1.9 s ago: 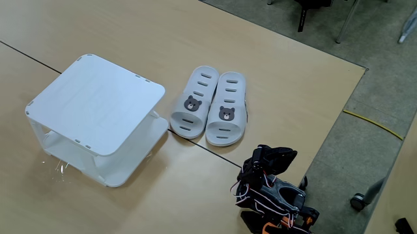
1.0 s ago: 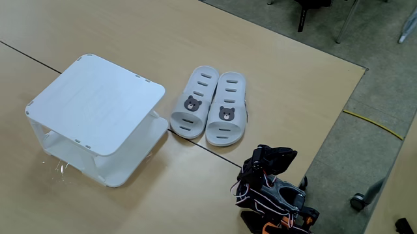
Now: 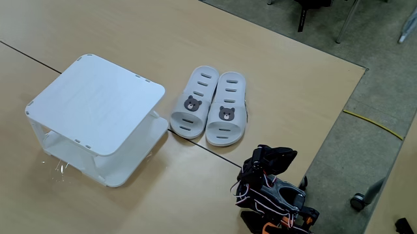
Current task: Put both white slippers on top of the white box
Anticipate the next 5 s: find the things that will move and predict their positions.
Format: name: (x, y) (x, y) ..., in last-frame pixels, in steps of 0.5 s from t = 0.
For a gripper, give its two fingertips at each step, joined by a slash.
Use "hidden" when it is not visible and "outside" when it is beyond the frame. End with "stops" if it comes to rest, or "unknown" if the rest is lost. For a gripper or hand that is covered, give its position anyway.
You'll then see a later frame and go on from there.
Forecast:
white slipper with bear face: (194, 102) (194, 102) (194, 102) (194, 102) (194, 102) (194, 102) (194, 102) (194, 101) (195, 96) (195, 92) (196, 92)
white slipper with bear face: (227, 109) (227, 109) (227, 109) (227, 109) (227, 109) (227, 109) (227, 109) (228, 108) (231, 105) (233, 102) (234, 102)
black robot gripper: (297, 151)/(296, 153) (277, 140)/(271, 139) (199, 133)/(196, 135) (173, 145)/(173, 149) (179, 141)/(178, 145) (188, 131)/(187, 137) (185, 122)/(184, 129) (179, 111)/(177, 120) (189, 96)/(188, 110) (194, 88)/(194, 102) (195, 85)/(196, 99)

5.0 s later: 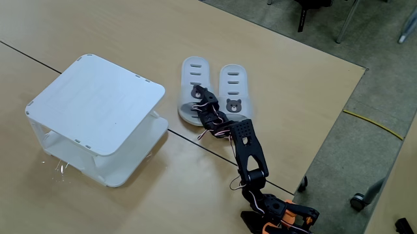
white slipper with bear face: (196, 92) (196, 76) (180, 67) (164, 57) (144, 56) (108, 86) (72, 116) (76, 118) stops
black robot gripper: (195, 85)/(196, 99) (197, 68)/(197, 80) (183, 59)/(184, 70) (169, 49)/(171, 61) (151, 47)/(153, 59) (115, 75)/(119, 87) (79, 103)/(85, 114) (82, 102)/(87, 117) (90, 104)/(96, 121) (103, 108)/(108, 127) (153, 90)/(152, 99)

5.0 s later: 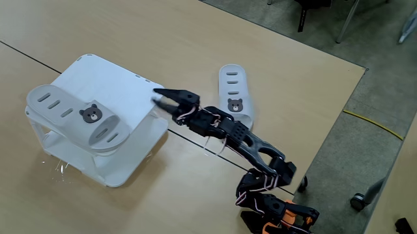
white slipper with bear face: (235, 101) (235, 101) (235, 101) (235, 101) (235, 101) (234, 101) (234, 100) (231, 88) (226, 52) (233, 35) (183, 49)
black robot gripper: (153, 90)/(152, 99) (169, 124)/(167, 128) (187, 139)/(186, 144) (235, 123)/(233, 130) (235, 112)/(233, 122) (234, 102)/(232, 114) (237, 95)/(234, 107) (237, 80)/(234, 91) (234, 42)/(232, 54) (240, 21)/(238, 35) (193, 35)/(192, 47)

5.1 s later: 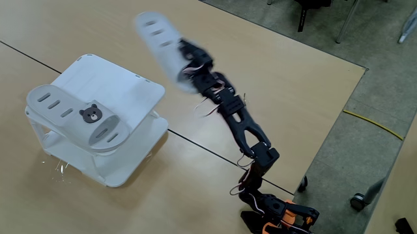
white slipper with bear face: (170, 53) (141, 83) (122, 83) (111, 84) (109, 86) (108, 88) (110, 88) (113, 90) stops
black robot gripper: (180, 39)/(180, 50) (148, 66)/(151, 79) (128, 67)/(132, 81) (115, 70)/(119, 83) (112, 74)/(117, 88) (109, 78)/(114, 93) (112, 79)/(116, 94) (119, 80)/(124, 102) (147, 90)/(150, 112) (159, 94)/(159, 111) (199, 95)/(196, 98)

